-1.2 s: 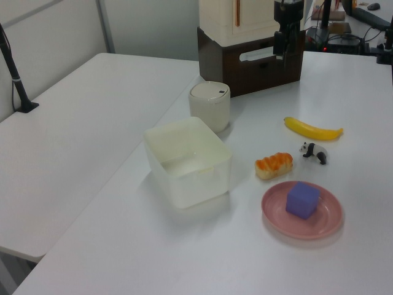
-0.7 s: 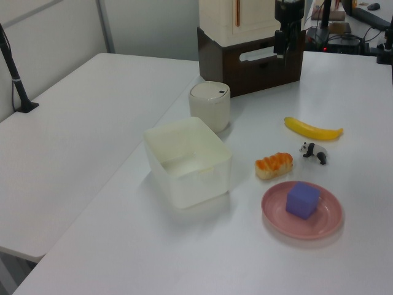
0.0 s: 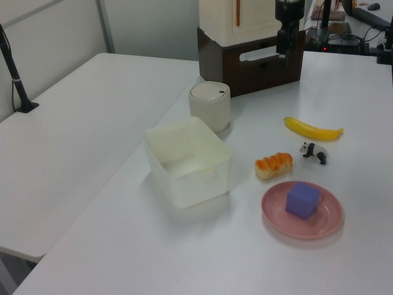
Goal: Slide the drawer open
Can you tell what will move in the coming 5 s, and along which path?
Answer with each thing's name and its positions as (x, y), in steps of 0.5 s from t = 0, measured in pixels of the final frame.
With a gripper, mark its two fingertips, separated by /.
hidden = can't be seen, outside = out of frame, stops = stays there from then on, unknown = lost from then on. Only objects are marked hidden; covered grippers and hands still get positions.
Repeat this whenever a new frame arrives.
gripper: (291, 50)/(283, 63) (294, 47)/(289, 60) (290, 45)/(287, 57) (273, 51)/(278, 65) (263, 51)/(271, 67) (263, 48)/(272, 64) (263, 54)/(270, 65) (263, 58)/(267, 65) (264, 59)/(265, 62) (264, 60)/(266, 62) (268, 63)/(270, 66)

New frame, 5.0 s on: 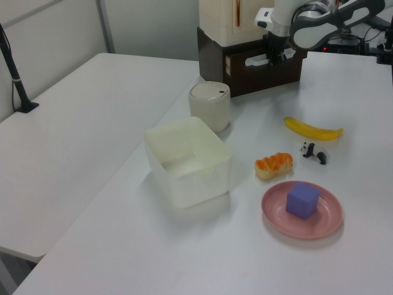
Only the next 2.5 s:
gripper: (268, 63)/(270, 66) (271, 66)/(273, 69) (267, 65)/(271, 71) (267, 54)/(273, 66) (269, 55)/(275, 71) (284, 55)/(279, 69)

